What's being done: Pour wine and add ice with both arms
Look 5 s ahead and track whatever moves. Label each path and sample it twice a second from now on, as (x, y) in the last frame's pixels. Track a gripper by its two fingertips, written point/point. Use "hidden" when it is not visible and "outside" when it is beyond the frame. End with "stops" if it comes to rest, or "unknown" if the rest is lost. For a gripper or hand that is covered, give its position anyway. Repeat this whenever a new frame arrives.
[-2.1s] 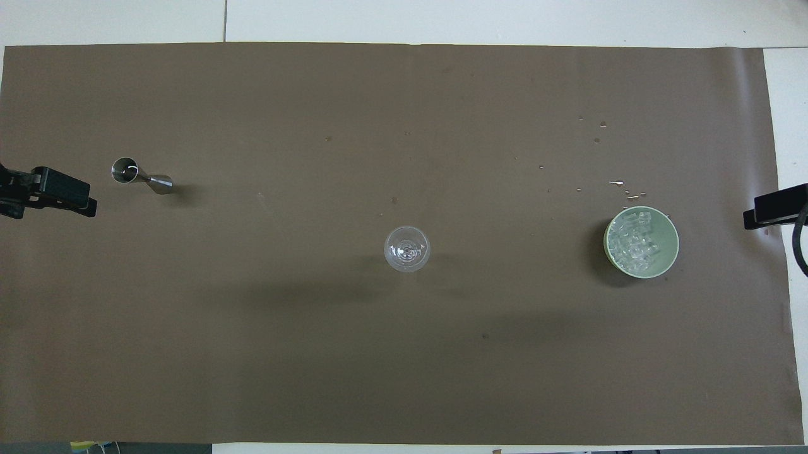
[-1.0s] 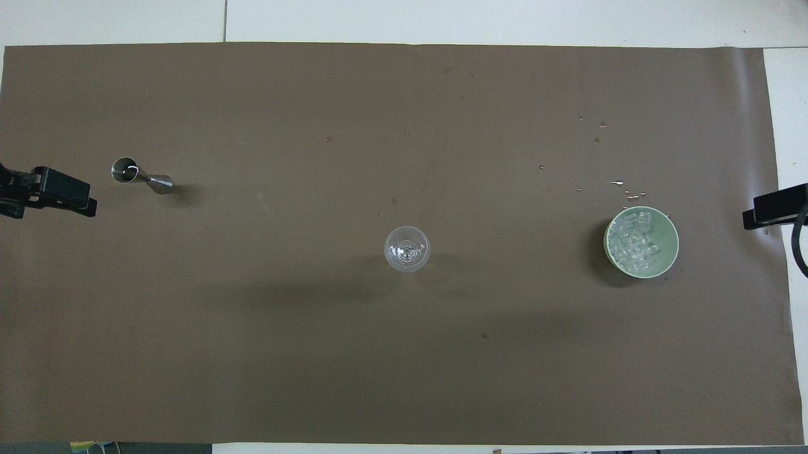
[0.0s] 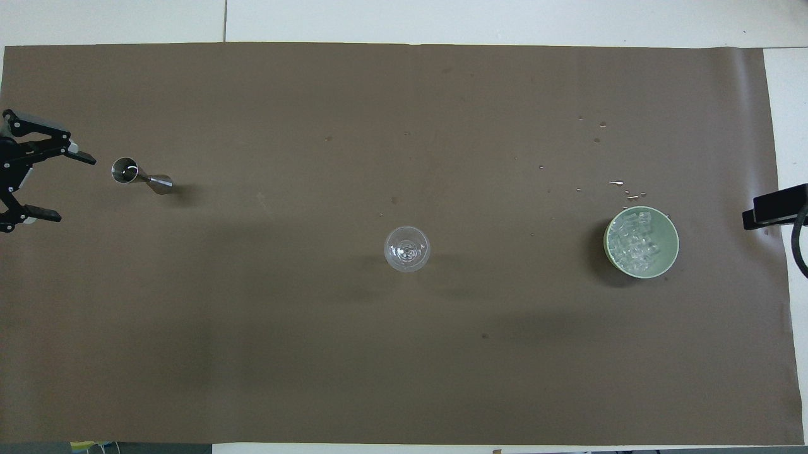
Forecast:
steel jigger: (141, 175) (141, 175) (141, 175) (141, 175) (141, 175) (141, 175) (141, 175) (141, 175) (139, 175) (137, 175) (183, 197)
robot's left gripper: (89, 160)/(58, 213) (65, 139)/(65, 191) (91, 146)/(95, 192) (95, 150)/(103, 194) (108, 161)/(119, 203) (137, 161)/(149, 204) (134, 155)/(150, 194) (141, 162)/(155, 196) (149, 171)/(153, 181) (144, 170)/(147, 181) (197, 191)/(198, 205)
robot's right gripper: outside/(751, 220) outside/(751, 220) outside/(751, 220) outside/(751, 220) outside/(751, 220) outside/(751, 220) outside/(751, 220) outside/(751, 220) (777, 228)/(712, 230) (714, 236)/(661, 243) (682, 236)/(638, 243)

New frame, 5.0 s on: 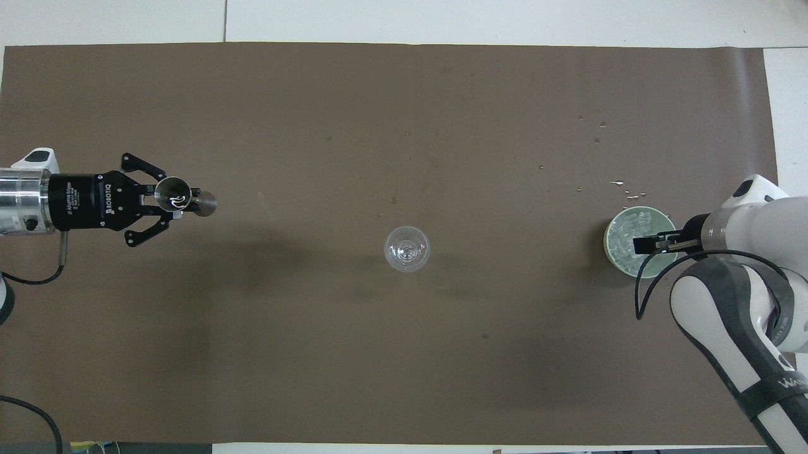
steel jigger: (184, 198) (282, 226) (354, 236) (372, 236) (382, 242) (386, 243) (391, 243) hidden hidden (381, 216) (316, 185)
robot's left gripper: (200, 192)/(201, 205) (293, 228)/(290, 242) (349, 232)/(348, 245) (353, 231)/(353, 244) (363, 235)/(362, 247) (361, 230)/(359, 243) (362, 228)/(359, 241) (358, 229)/(354, 241) (361, 230)/(357, 242) (361, 208)/(361, 221) (305, 180)/(305, 193)
robot's right gripper: (682, 236)/(639, 243) (668, 240)/(633, 246) (663, 244)/(631, 250) (652, 246)/(626, 251) (652, 247)/(627, 252) (651, 249)/(627, 253) (650, 249)/(629, 253) (647, 250)/(632, 252) (645, 249)/(634, 252) (649, 223)/(637, 226) (544, 204)/(530, 203)

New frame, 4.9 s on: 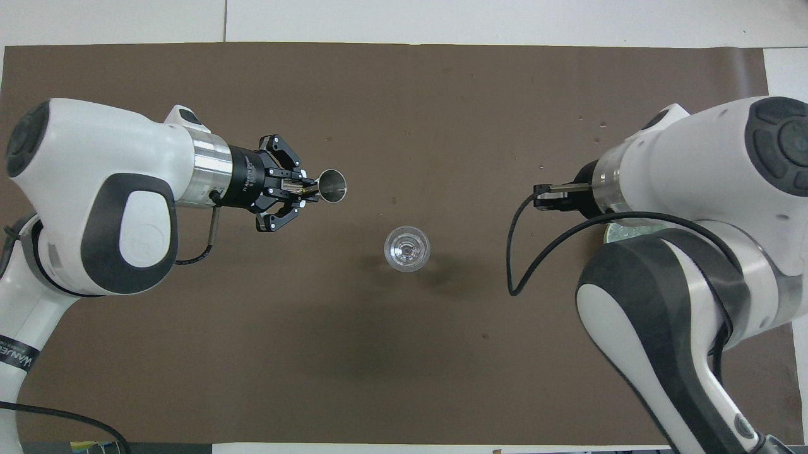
steel jigger: (328, 187) (220, 173) (154, 173) (132, 175) (141, 178) (146, 183) stops
robot's left gripper: (313, 183)/(313, 196) (226, 168)/(227, 181) (159, 166)/(162, 177) (143, 171)/(147, 182) (151, 172)/(155, 182) (149, 172)/(157, 192) (114, 179)/(128, 222) (50, 160)/(46, 210) (17, 158)/outside (79, 166)/(25, 189) (73, 176)/(7, 181)
robot's right gripper: (559, 204)/(545, 204) (433, 232)/(418, 231) (411, 260)/(397, 259) (413, 254)/(399, 253) (420, 252)/(396, 251) (480, 211)/(450, 209) (682, 216)/(612, 211) (797, 221)/(728, 218) outside/(748, 228) stops

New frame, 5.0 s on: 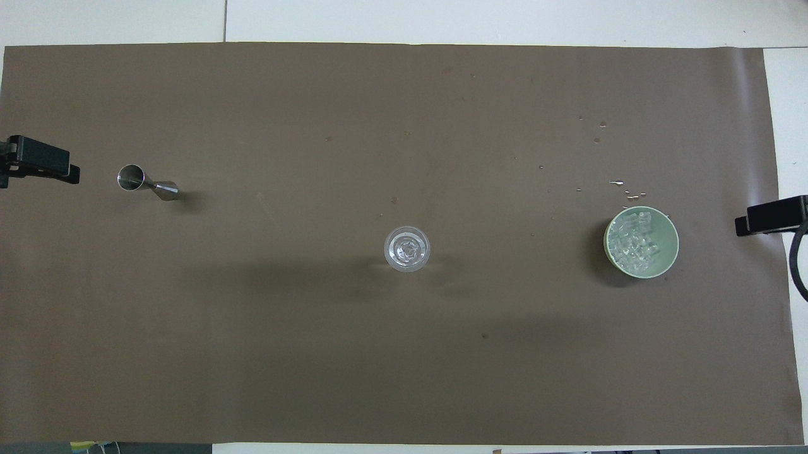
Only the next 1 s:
robot's left gripper: (72, 176)/(5, 181) (60, 210)/outside (65, 218)/outside

